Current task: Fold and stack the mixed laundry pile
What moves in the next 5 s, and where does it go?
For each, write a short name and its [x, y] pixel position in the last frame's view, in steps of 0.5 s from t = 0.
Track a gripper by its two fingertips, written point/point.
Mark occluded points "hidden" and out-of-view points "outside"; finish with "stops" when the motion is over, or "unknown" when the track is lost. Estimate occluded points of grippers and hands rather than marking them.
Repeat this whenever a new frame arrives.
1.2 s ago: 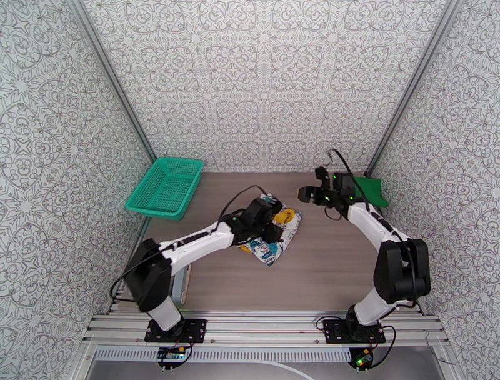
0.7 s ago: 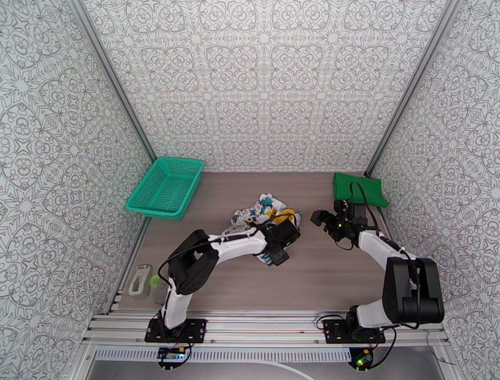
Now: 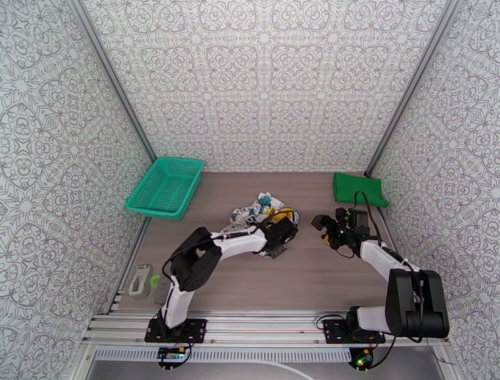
white, teal and yellow patterned garment: [265, 221] [268, 219] [267, 220] [272, 219] [299, 211] [335, 195] [351, 190] [353, 188] stops
left gripper: [266, 255]/[271, 252] [271, 247]/[276, 243] [271, 249]/[277, 246] [270, 253]/[279, 246] [261, 247]/[265, 237] [250, 247]/[254, 236] [241, 242]/[243, 232] [243, 239]/[245, 231] [238, 238]/[240, 228] [227, 238]/[230, 228] [200, 246]/[203, 234]
right gripper: [312, 220]/[323, 238] [295, 224]/[300, 241] [291, 224]/[287, 240] [291, 209]/[291, 215] [308, 183]/[309, 187] [334, 166]/[336, 170] [354, 161]/[355, 166] [359, 166]/[359, 172] [346, 187]/[357, 189] [334, 209]/[354, 206] [324, 223]/[351, 224]

